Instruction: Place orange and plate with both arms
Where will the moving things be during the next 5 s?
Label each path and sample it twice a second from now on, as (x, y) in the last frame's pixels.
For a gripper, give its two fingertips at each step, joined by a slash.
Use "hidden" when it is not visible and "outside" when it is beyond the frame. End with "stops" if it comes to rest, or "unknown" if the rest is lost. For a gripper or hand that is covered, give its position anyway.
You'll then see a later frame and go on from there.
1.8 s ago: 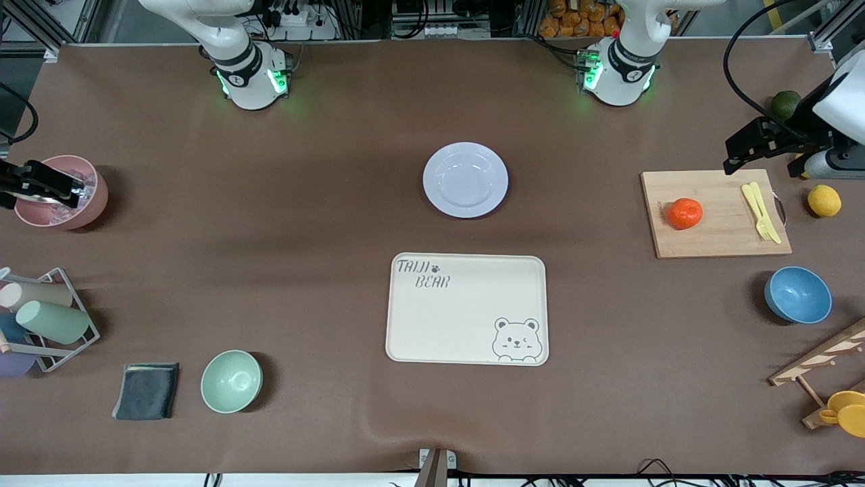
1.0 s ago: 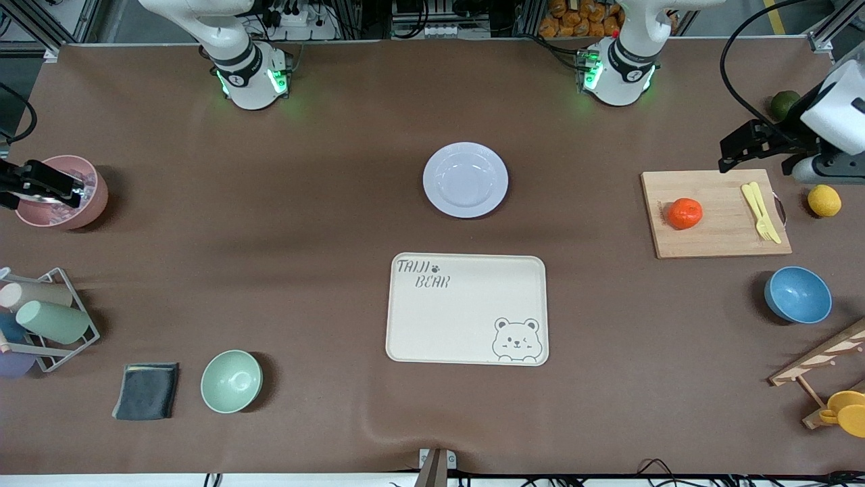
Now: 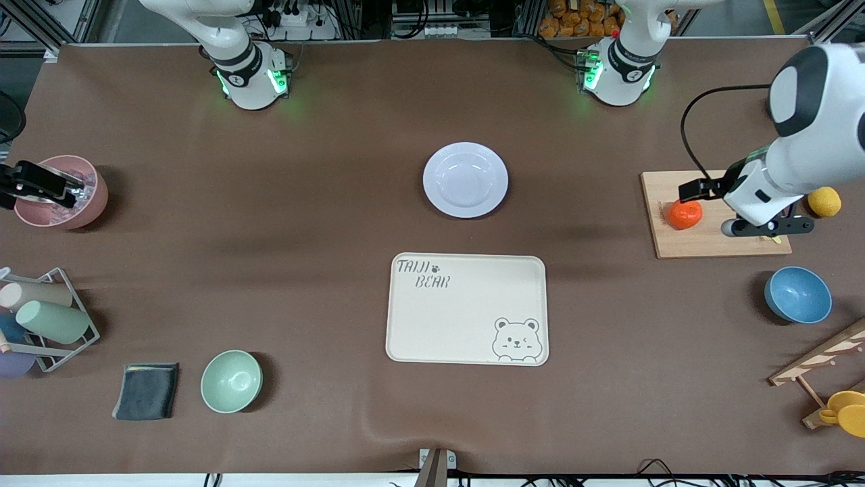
orange: (685, 214) (685, 214) (685, 214) (685, 214) (686, 215) (687, 216) (646, 216) (546, 205) (500, 195) (459, 187) (459, 187)
robot's left gripper: (683, 200)/(728, 197) (670, 206)/(710, 203) (667, 208)/(706, 208) (670, 212)/(707, 210) (669, 210)/(699, 210) (676, 216)/(705, 218) (635, 214)/(667, 214) (537, 202)/(567, 199) (457, 191)/(484, 187) (444, 183)/(468, 176) (440, 187)/(469, 178)
robot's right gripper: (16, 204)/(71, 203) (16, 205)/(69, 203) (15, 204)/(68, 202) (19, 201)/(72, 199) (21, 201)/(74, 199) (22, 201)/(74, 199) (22, 201)/(74, 199) (27, 201)/(78, 198) (47, 208)/(95, 205) (128, 219)/(165, 214) (198, 234)/(228, 232)

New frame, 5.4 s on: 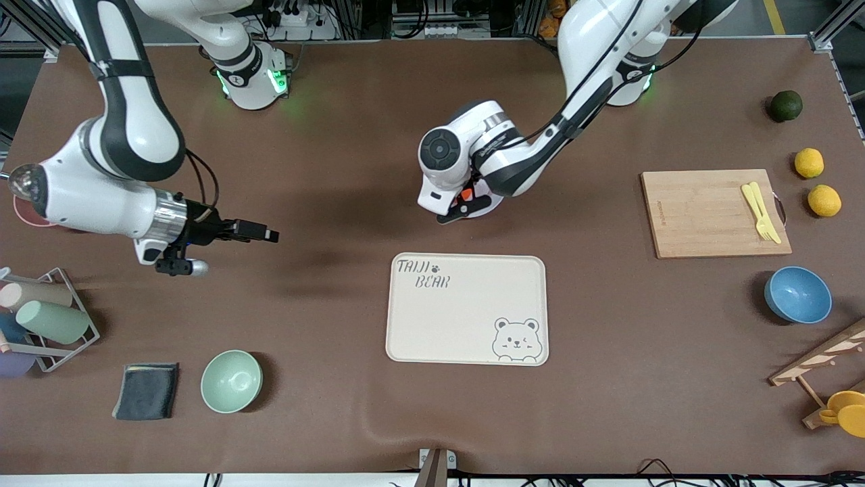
orange: (459, 187) (459, 187) (459, 187) (459, 187) (459, 187) (459, 187) (459, 187) (462, 188) (464, 190) (470, 194) (487, 197)
white round plate: (465, 180) (465, 180) (465, 180) (465, 180) (465, 180) (465, 180) (465, 180) (467, 182) (470, 184) (476, 186) (485, 187)
robot's left gripper: (439, 196)/(472, 183) (498, 236)/(536, 222) (554, 252)/(596, 241) (630, 243)/(677, 236) (680, 196)/(734, 193) (685, 174)/(741, 175) (691, 171)/(748, 172) (703, 175)/(760, 174) stops
robot's right gripper: (251, 237)/(277, 237) (284, 234)/(305, 238) (330, 223)/(346, 225) (367, 216)/(380, 215) (384, 205)/(398, 203) (405, 188)/(419, 185) (418, 180)/(428, 177) (425, 178)/(433, 176) (431, 179)/(434, 178) (439, 181)/(441, 181) (451, 180)/(452, 179)

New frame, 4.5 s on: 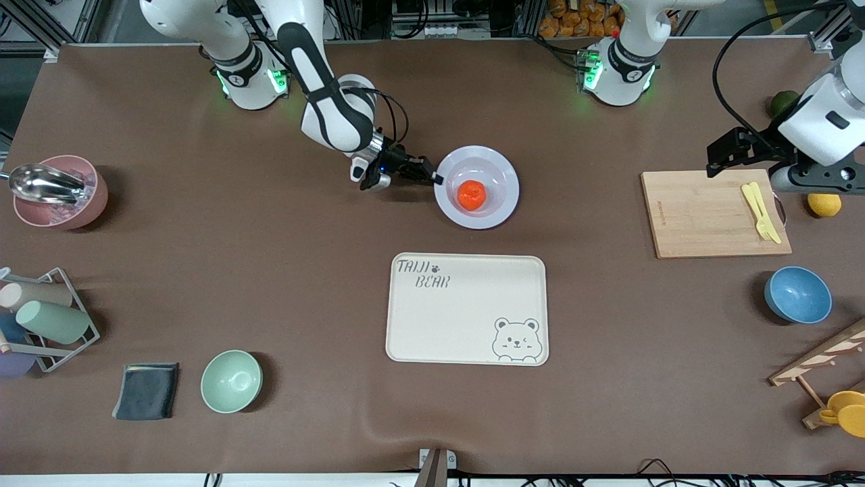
orange: (472, 195) (488, 197) (494, 216) (482, 270) (482, 302) stops
white round plate: (477, 187) (485, 187) (486, 205) (476, 256) (476, 290) stops
robot's right gripper: (441, 181)/(442, 181) (452, 180)/(452, 179) (451, 189)/(452, 188) (438, 241)/(439, 241) (441, 278)/(441, 278) (435, 283)/(438, 283) (430, 282)/(437, 284) (409, 290)/(418, 294) (375, 297)/(386, 302) (302, 304)/(318, 309) (225, 306)/(247, 309)

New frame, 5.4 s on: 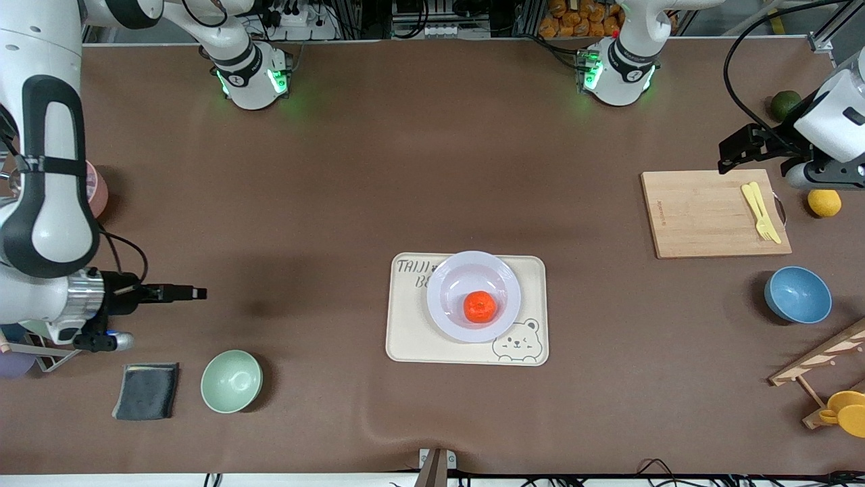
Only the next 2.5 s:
robot's right gripper: (175, 295)/(203, 294) (119, 267)/(156, 262) (80, 227)/(127, 220) (91, 206)/(136, 200) (78, 209)/(127, 203) (55, 219)/(110, 214)

